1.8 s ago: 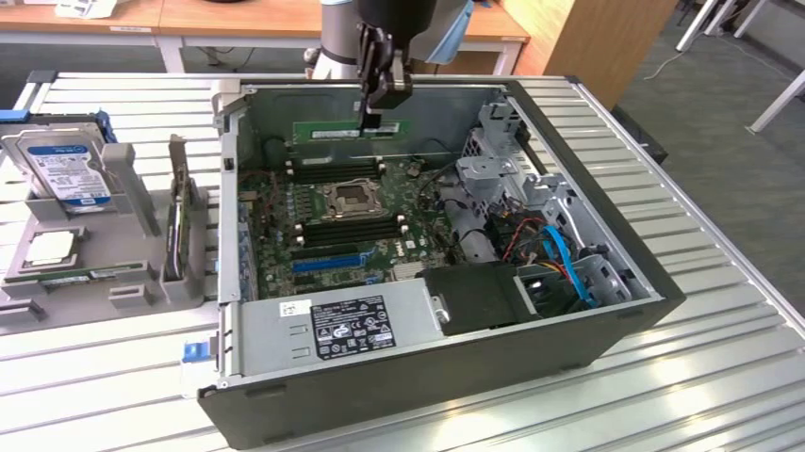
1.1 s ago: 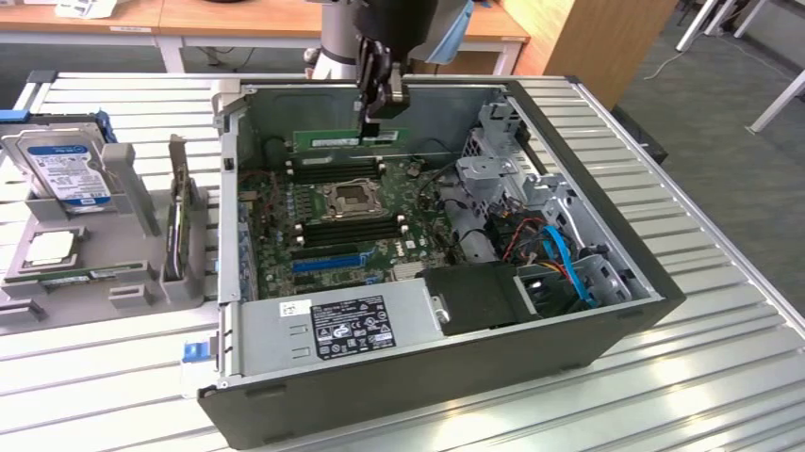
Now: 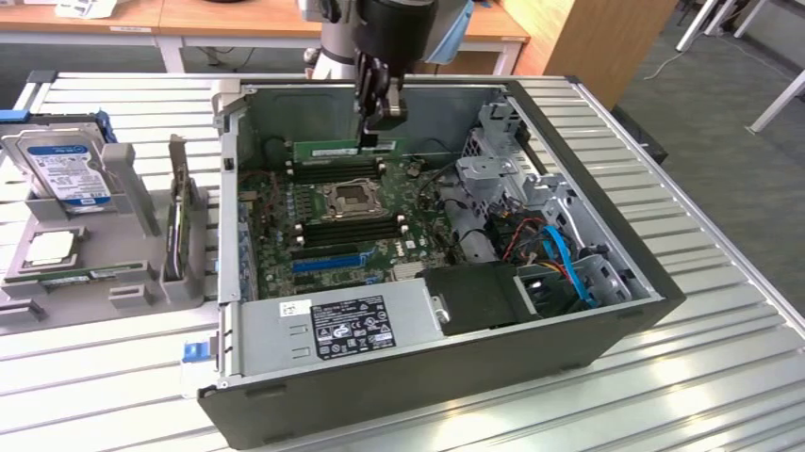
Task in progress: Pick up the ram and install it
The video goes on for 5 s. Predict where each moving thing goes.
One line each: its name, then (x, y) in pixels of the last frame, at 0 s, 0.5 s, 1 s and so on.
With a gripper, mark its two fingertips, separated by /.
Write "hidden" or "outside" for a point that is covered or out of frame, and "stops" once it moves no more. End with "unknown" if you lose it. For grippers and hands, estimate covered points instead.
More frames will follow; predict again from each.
green RAM stick: (348, 149) (348, 153) (350, 154) (353, 154) (359, 154) (362, 156) (362, 159) stops
black robot gripper: (369, 147)/(367, 142) (368, 150)/(366, 145) (369, 152)/(368, 147) (372, 152)/(371, 147) (378, 152)/(376, 147) (380, 153)/(379, 148) (381, 155)/(380, 150) (382, 158)/(381, 153) stops

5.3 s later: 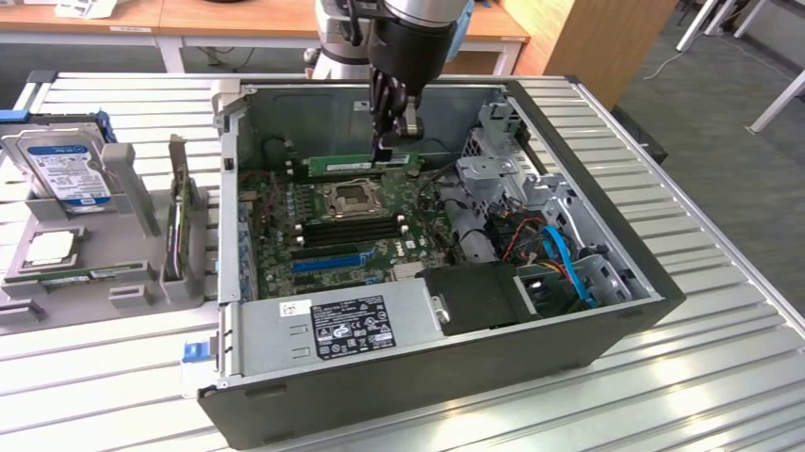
green RAM stick: (364, 164) (364, 167) (364, 170) (364, 174) (363, 178) (362, 181) (362, 185) (362, 188) (362, 192) (362, 196) (362, 200)
black robot gripper: (382, 162)/(381, 157) (382, 164)/(381, 159) (381, 168)/(380, 163) (381, 172)/(380, 167) (381, 175)/(379, 170) (380, 179)/(379, 174) (379, 182)/(378, 177) (379, 186)/(377, 181) (378, 189)/(377, 184) (378, 193)/(377, 188) (377, 198)/(376, 193)

